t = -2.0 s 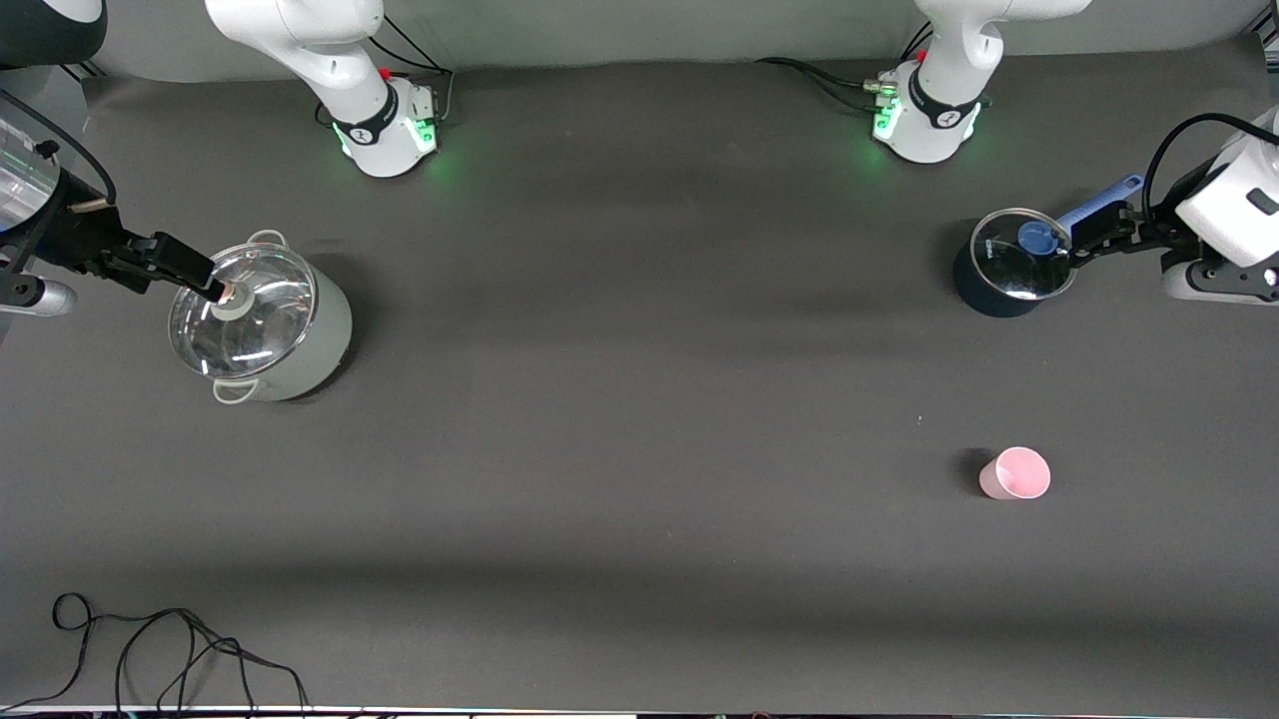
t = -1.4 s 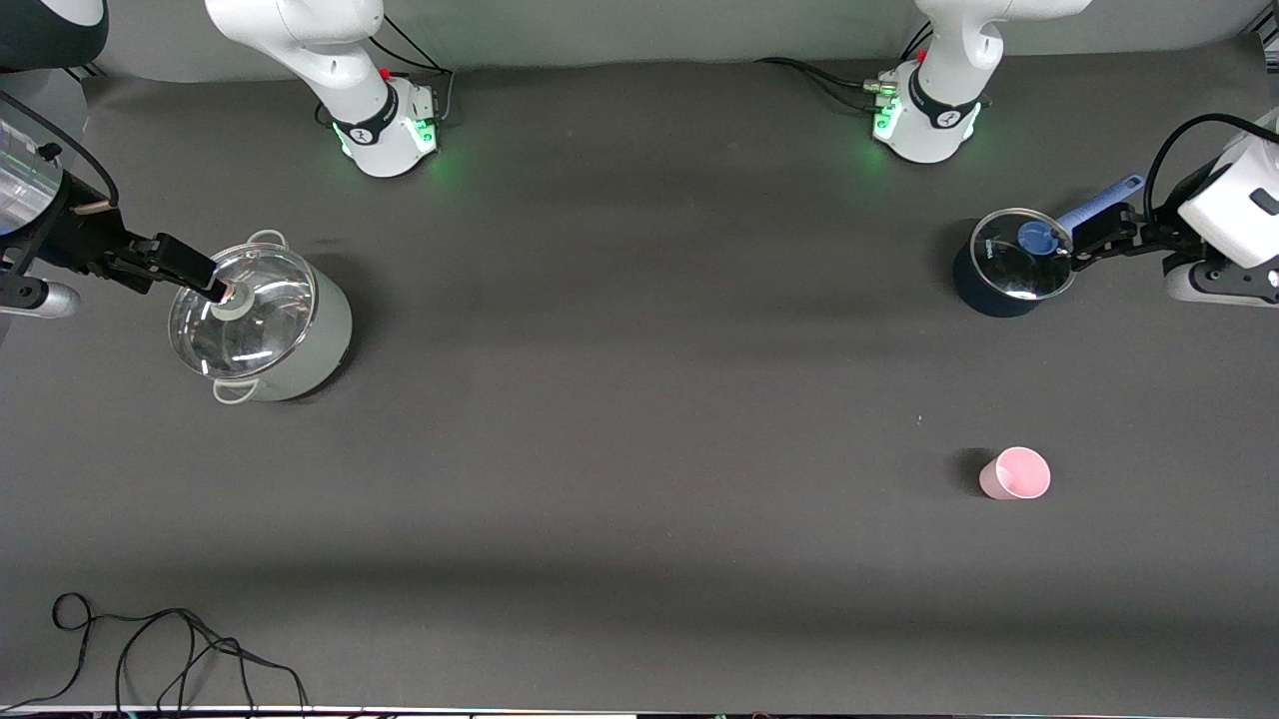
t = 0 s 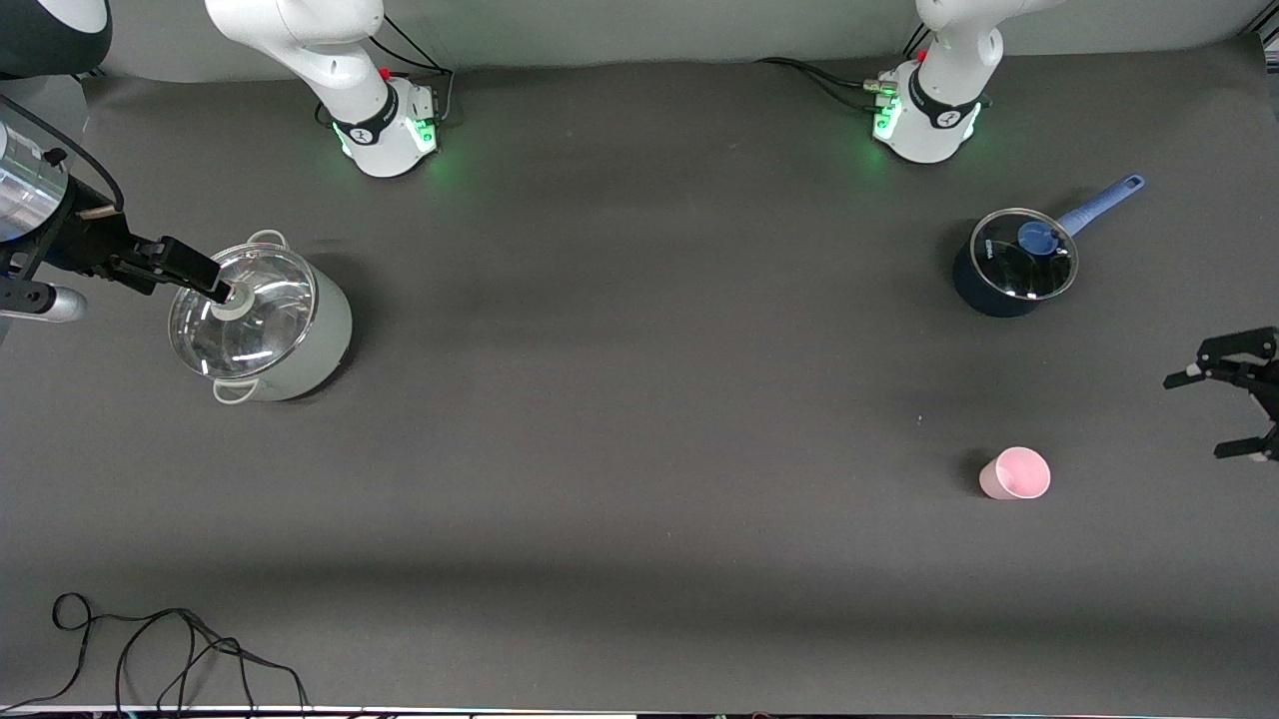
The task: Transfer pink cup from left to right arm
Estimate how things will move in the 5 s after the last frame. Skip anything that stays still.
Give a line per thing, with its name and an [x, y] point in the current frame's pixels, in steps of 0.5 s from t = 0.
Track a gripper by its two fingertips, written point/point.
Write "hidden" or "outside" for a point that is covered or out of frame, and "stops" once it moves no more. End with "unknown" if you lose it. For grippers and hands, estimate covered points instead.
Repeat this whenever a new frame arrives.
pink cup: [1015, 473] [1015, 473] [1015, 473] [1015, 473] [1015, 473] [1012, 473] [969, 479] [864, 439] [738, 341] [678, 277] [669, 270]
robot's left gripper: [1166, 385]/[1214, 449] [1125, 422]/[1150, 482] [1064, 439]/[1093, 492] [1019, 450]/[1053, 500] [987, 458]/[1020, 507] [979, 470]/[1001, 503] [936, 478]/[960, 513] [832, 446]/[860, 481] [707, 346]/[734, 383] [645, 280]/[677, 319] [640, 275]/[673, 314]
robot's right gripper: [157, 288]/[224, 296] [157, 288]/[224, 295] [159, 287]/[226, 295] [161, 287]/[228, 294] [161, 287]/[228, 294] [161, 287]/[228, 294] [161, 286]/[229, 294] [158, 283]/[223, 294] [229, 258]/[280, 290] [409, 226]/[454, 275] [561, 200]/[600, 257]

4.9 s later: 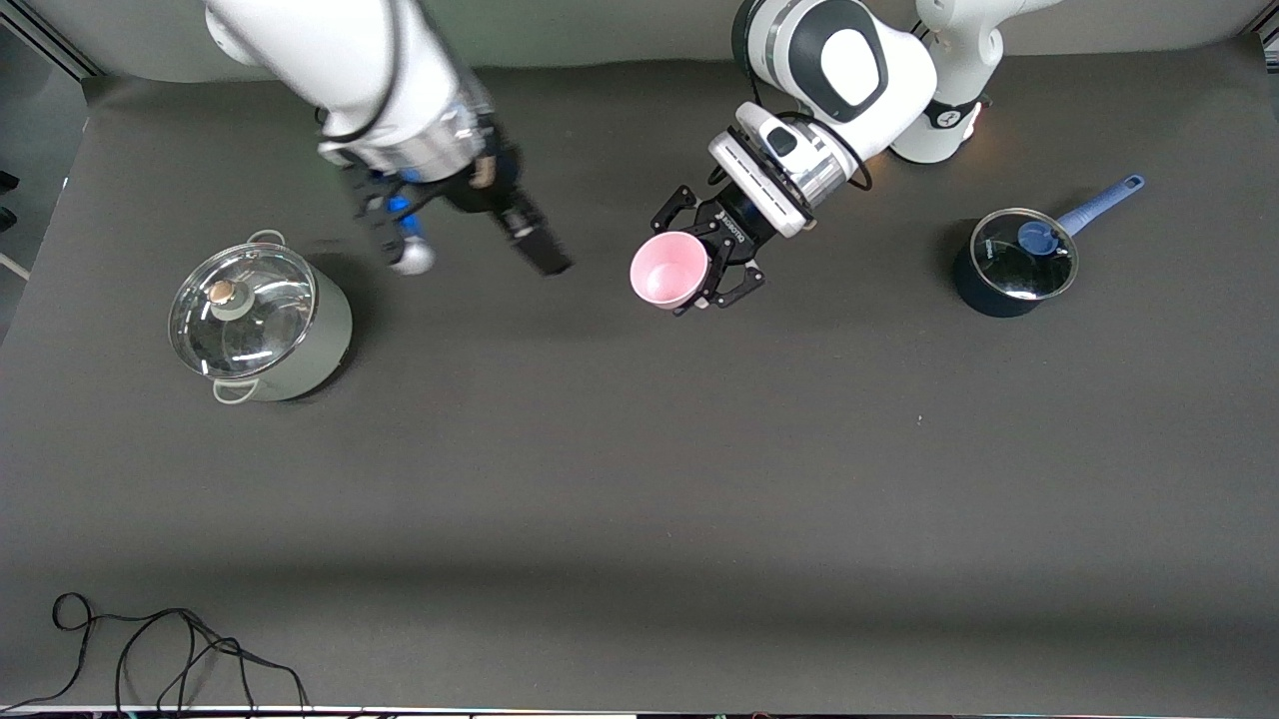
pink cup: [669, 270] [669, 270] [669, 272] [669, 272] [660, 276] [593, 280] [445, 293] [334, 324] [271, 353] [311, 377] [352, 401]
robot's left gripper: [639, 274]/[672, 313] [640, 276]/[673, 315] [641, 277]/[674, 316] [642, 278]/[675, 317] [645, 275]/[687, 324] [658, 285]/[709, 340] [731, 359]/[788, 405] [798, 406]/[856, 440] [815, 407]/[873, 434] [830, 417]/[887, 440] [853, 454]/[900, 466]
robot's right gripper: [520, 208]/[559, 266] [616, 197]/[655, 252] [636, 217]/[673, 270] [657, 243]/[668, 257] [659, 250]/[661, 253] [590, 268]/[593, 270] [383, 265]/[387, 266] [212, 291]/[215, 291] [255, 356]/[258, 356] [310, 387]/[313, 387] [342, 401]/[344, 401]

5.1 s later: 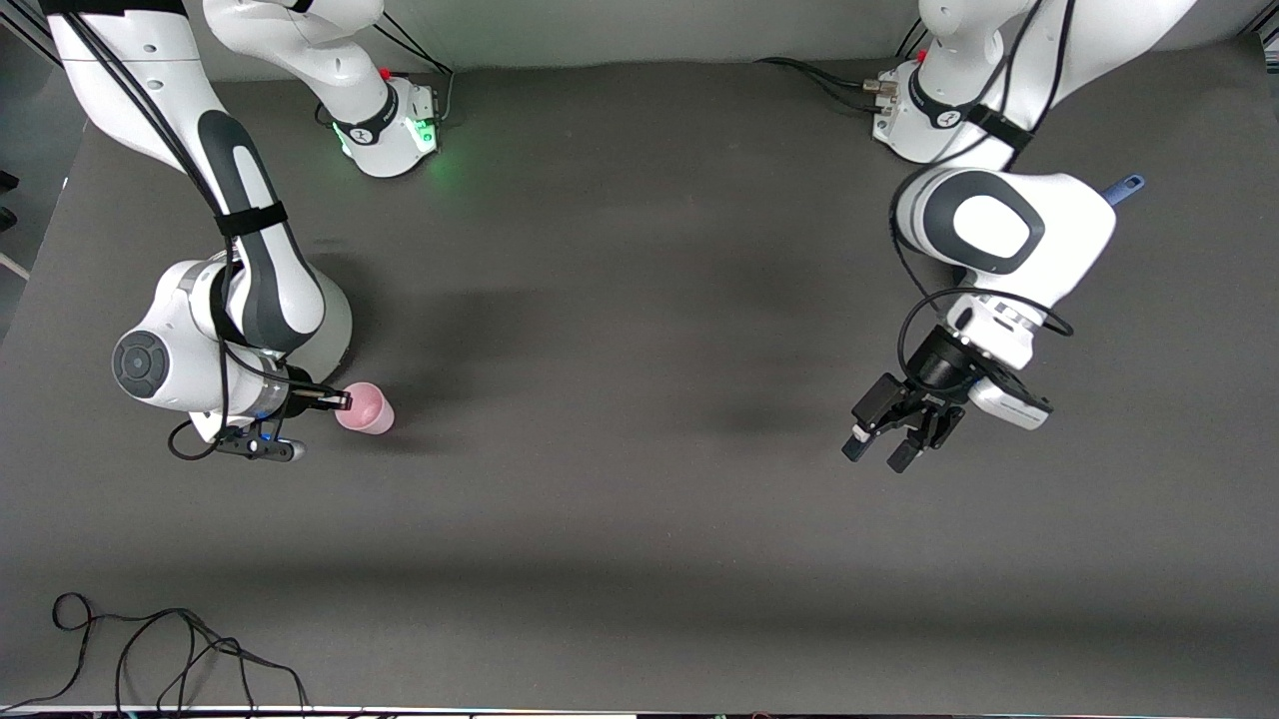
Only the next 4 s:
robot's left gripper: [851, 459]/[893, 470] [865, 445]/[902, 458] [960, 370]/[1010, 388] [1060, 319]/[1125, 335] [1052, 310]/[1125, 319] [1040, 310]/[1117, 318] [1059, 283]/[1137, 289] [1076, 284]/[1160, 288] [1089, 288]/[1175, 291]
robot's right gripper: [339, 402]/[347, 403] [296, 399]/[342, 404] [211, 340]/[274, 347] [151, 295]/[222, 302] [153, 297]/[225, 304] [112, 298]/[182, 306] [110, 289]/[182, 294] [118, 294]/[189, 299] [128, 296]/[200, 299]

